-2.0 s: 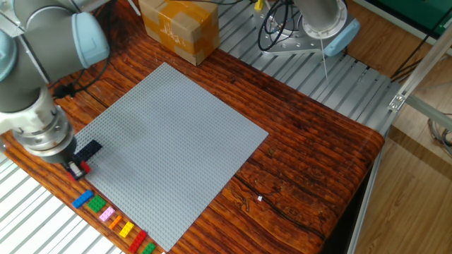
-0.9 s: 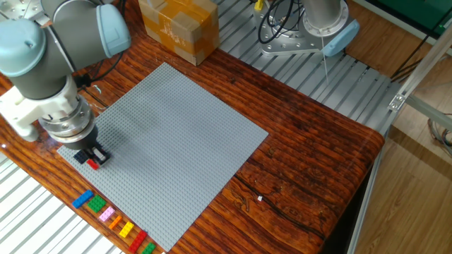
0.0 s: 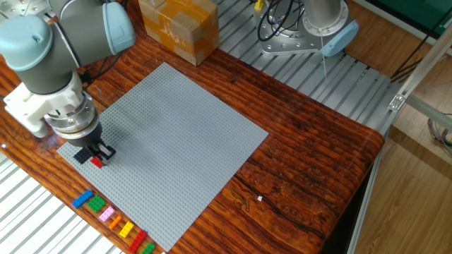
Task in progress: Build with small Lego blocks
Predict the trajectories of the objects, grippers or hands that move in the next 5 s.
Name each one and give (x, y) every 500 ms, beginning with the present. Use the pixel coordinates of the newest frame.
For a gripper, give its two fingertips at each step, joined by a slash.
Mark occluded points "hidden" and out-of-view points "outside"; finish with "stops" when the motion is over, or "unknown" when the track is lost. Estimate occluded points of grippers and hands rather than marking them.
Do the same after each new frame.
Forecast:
red Lego brick: (102, 158) (101, 157) (99, 159) (97, 160) (95, 161) (95, 161) (94, 162) (94, 162) (94, 163) (93, 162) (90, 166)
gripper: (104, 159)/(99, 156) (105, 160)/(95, 153) (104, 163)/(92, 155) (103, 165)/(90, 156) (99, 165)/(85, 156) (94, 164)/(86, 157) (94, 164)/(87, 158) (93, 162)/(91, 161) (90, 165)/(89, 165) (89, 163)/(88, 163) (87, 169)/(87, 169)

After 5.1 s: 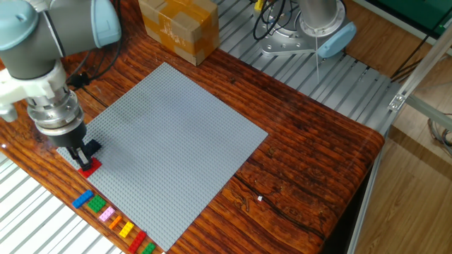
gripper: (87, 168)/(86, 168) (86, 172)/(86, 172) (85, 165)/(84, 165) (85, 163)/(85, 163) (85, 165)/(85, 165) (86, 163)/(86, 163) (89, 159)/(88, 158) (91, 158)/(91, 157) (93, 154)/(93, 154) (93, 153)/(93, 153) (95, 164)/(90, 157)

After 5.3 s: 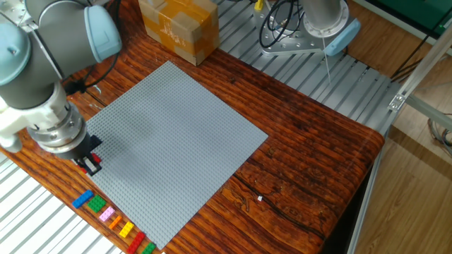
blue Lego brick: (83, 199) (83, 199) (83, 199) (83, 199) (83, 199) (82, 199) (82, 198) (80, 197) (78, 195) (77, 193) (81, 184)
gripper: (95, 172)/(87, 162) (95, 180)/(85, 169) (90, 188)/(79, 177) (86, 198)/(75, 187) (83, 203)/(72, 192) (81, 205)/(71, 194) (80, 205)/(70, 196) (77, 203)/(72, 197) (74, 199)/(73, 199) (72, 194)/(71, 194) (76, 185)/(76, 184)

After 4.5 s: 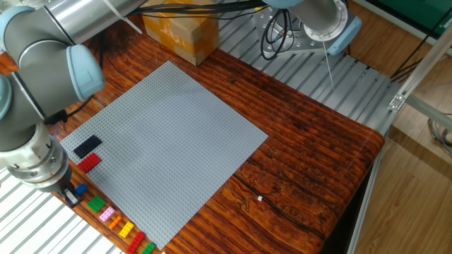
blue Lego brick: (77, 193) (81, 184) (89, 177) (98, 171) (103, 168) (104, 166) (103, 164) (101, 164) stops
gripper: (72, 195)/(72, 195) (75, 186)/(75, 186) (85, 179)/(84, 178) (93, 173)/(93, 172) (99, 170)/(99, 170) (99, 168)/(98, 167) (97, 168)/(97, 168) (99, 172)/(91, 165) (97, 171)/(87, 164) (96, 170)/(90, 165) (95, 167)/(94, 167)

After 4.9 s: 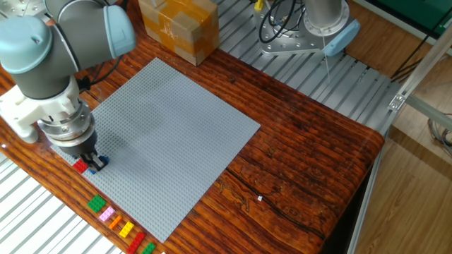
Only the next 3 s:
gripper: (94, 167)/(94, 167) (97, 166)/(97, 166) (99, 162)/(98, 162) (97, 157)/(97, 157) (84, 147)/(83, 146) (72, 146)/(72, 146) (68, 149)/(68, 149)

